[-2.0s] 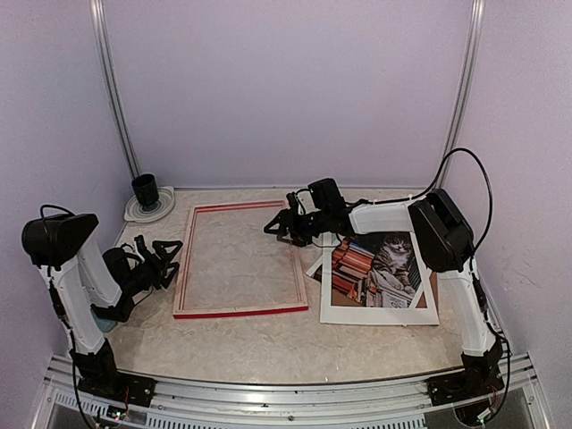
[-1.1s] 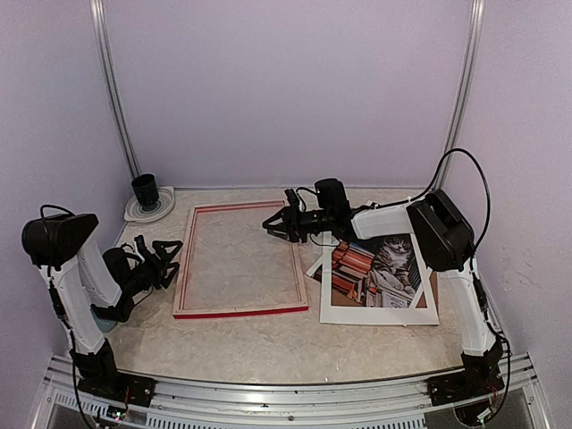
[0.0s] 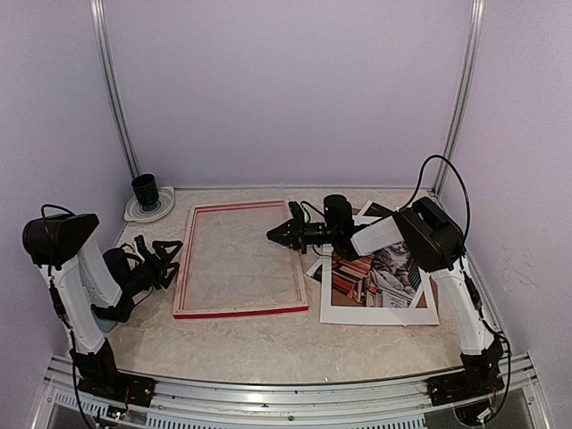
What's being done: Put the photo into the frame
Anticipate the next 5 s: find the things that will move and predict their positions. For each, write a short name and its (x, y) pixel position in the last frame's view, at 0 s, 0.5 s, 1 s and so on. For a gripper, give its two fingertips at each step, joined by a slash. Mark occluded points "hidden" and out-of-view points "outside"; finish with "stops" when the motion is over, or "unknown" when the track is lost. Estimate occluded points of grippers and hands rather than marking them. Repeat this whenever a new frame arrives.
robot's right gripper: (268, 236)/(268, 237) (269, 236)/(269, 236) (268, 237)/(268, 237) (268, 236)/(268, 237) (267, 236)/(267, 239) (266, 237)/(269, 245) (264, 235)/(270, 245) (263, 235)/(273, 245) (267, 237)/(280, 245) (273, 236)/(289, 243) (280, 233)/(299, 238)

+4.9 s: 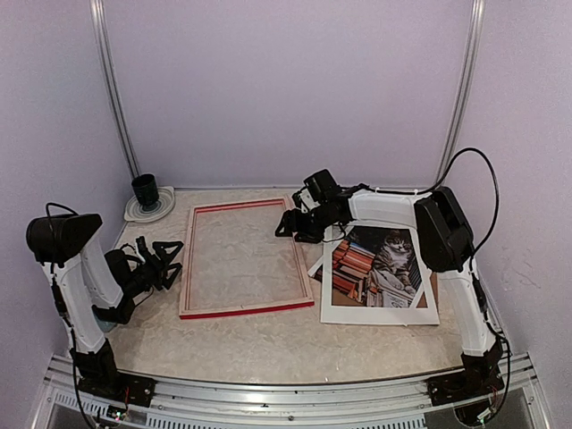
robot's left gripper: (180, 265)/(182, 244) (180, 265)/(182, 244) (178, 266)/(181, 246) (172, 259)/(185, 241) (183, 245)/(203, 230) (252, 213)/(276, 204) (312, 231)/(339, 226) (313, 228)/(338, 221) (316, 237)/(341, 229) (320, 241)/(345, 232) (321, 246)/(348, 238)
robot's right gripper: (278, 234)/(296, 239) (284, 226)/(305, 229) (293, 230)/(323, 229) (337, 235)/(367, 234) (376, 235)/(404, 243) (398, 245)/(425, 257) (403, 262)/(430, 275) (406, 263)/(433, 276) (403, 248)/(430, 260) (403, 248)/(429, 260) (401, 252)/(428, 264)

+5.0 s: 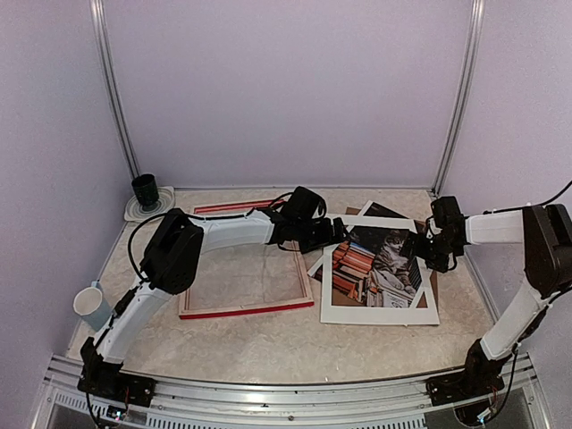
white mat border: (374, 270) (374, 268) (373, 270) (367, 269) (367, 266) (366, 271) (360, 268) (340, 265) (297, 263) (276, 262) (262, 258)
robot's left gripper: (322, 247)/(348, 238) (321, 251)/(347, 239) (318, 252)/(341, 237) (323, 249)/(342, 232) (324, 240)/(340, 224) (318, 251)/(326, 244) (319, 248)/(319, 248) (297, 232)/(297, 232) (250, 238)/(251, 237) (226, 241)/(227, 240) (215, 240)/(216, 239)
robot's right gripper: (401, 253)/(427, 265) (397, 248)/(423, 260) (395, 247)/(420, 259) (394, 247)/(419, 258) (393, 246)/(418, 258) (391, 246)/(415, 258) (392, 244)/(415, 257) (392, 238)/(416, 251) (368, 231)/(392, 241) (332, 232)/(357, 239) (314, 240)/(339, 245)

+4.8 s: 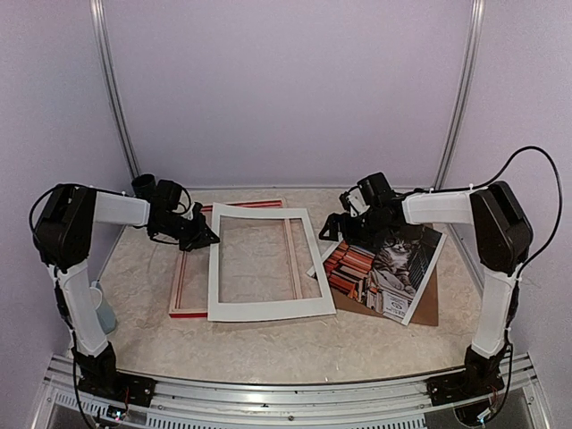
white mat border: (267, 262) (256, 254) (252, 251) (253, 254) (253, 254) (253, 254) (253, 254) (251, 253) (245, 252) (239, 252) (237, 253)
robot's left gripper: (217, 242)/(219, 241) (209, 237)/(211, 236) (201, 234)/(203, 233) (192, 234)/(198, 230) (181, 242)/(197, 229) (177, 253)/(194, 231) (180, 252)/(193, 230) stops
robot's right gripper: (320, 237)/(345, 242) (309, 241)/(334, 245) (310, 241)/(335, 246) (308, 243)/(333, 248) (294, 232)/(316, 240) (290, 234)/(307, 242) (291, 241)/(301, 247) (293, 239)/(299, 243) (287, 235)/(292, 238) (279, 232)/(285, 235) (276, 236)/(283, 240)

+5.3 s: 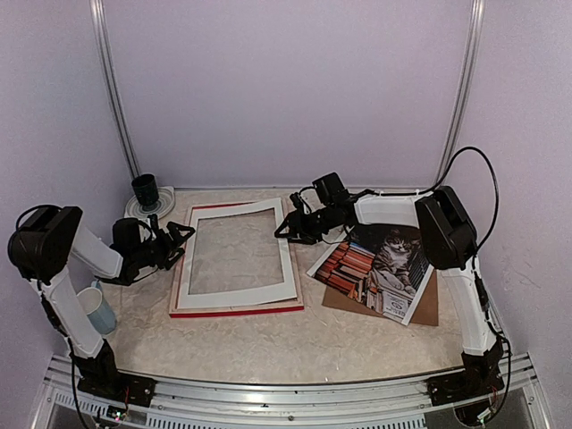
robot's left gripper: (183, 250)/(193, 230) (182, 251)/(193, 231) (186, 242)/(197, 225) (212, 212)/(234, 201) (247, 196)/(273, 185) (310, 215)/(338, 210) (305, 255)/(334, 252) (305, 260)/(335, 258) (308, 262)/(337, 261) (311, 265)/(338, 263) (314, 265)/(339, 263)
robot's right gripper: (276, 236)/(287, 241) (286, 233)/(305, 236) (321, 229)/(346, 233) (360, 239)/(387, 248) (394, 238)/(418, 253) (417, 240)/(438, 259) (417, 241)/(435, 260) (415, 243)/(434, 262) (420, 242)/(440, 261) (421, 235)/(439, 255) (420, 231)/(433, 252)

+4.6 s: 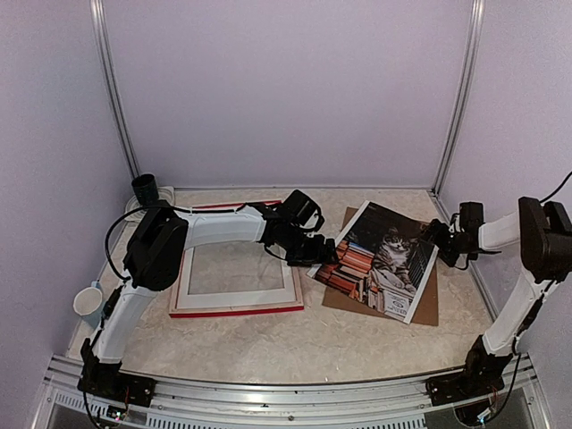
cat and books photo: (381, 260) (380, 260) (378, 259) (379, 259) (380, 259) (381, 259) (381, 259) (379, 257) (360, 237) (330, 216) (265, 187)
robot's left gripper: (312, 265)/(338, 264) (314, 264)/(339, 263) (316, 265)/(339, 263) (319, 266)/(334, 262) (325, 265)/(337, 259) (330, 263)/(338, 257) (333, 262)/(335, 261) (332, 261)/(332, 261) (324, 234)/(324, 234) (305, 213)/(305, 213) (248, 167)/(248, 166)
robot's right gripper: (421, 234)/(438, 253) (420, 232)/(433, 252) (419, 232)/(431, 252) (418, 233)/(431, 252) (418, 233)/(430, 252) (417, 233)/(429, 253) (417, 234)/(430, 253) (422, 234)/(438, 254) (418, 227)/(437, 247) (360, 187)/(381, 201) (342, 210)/(364, 223)

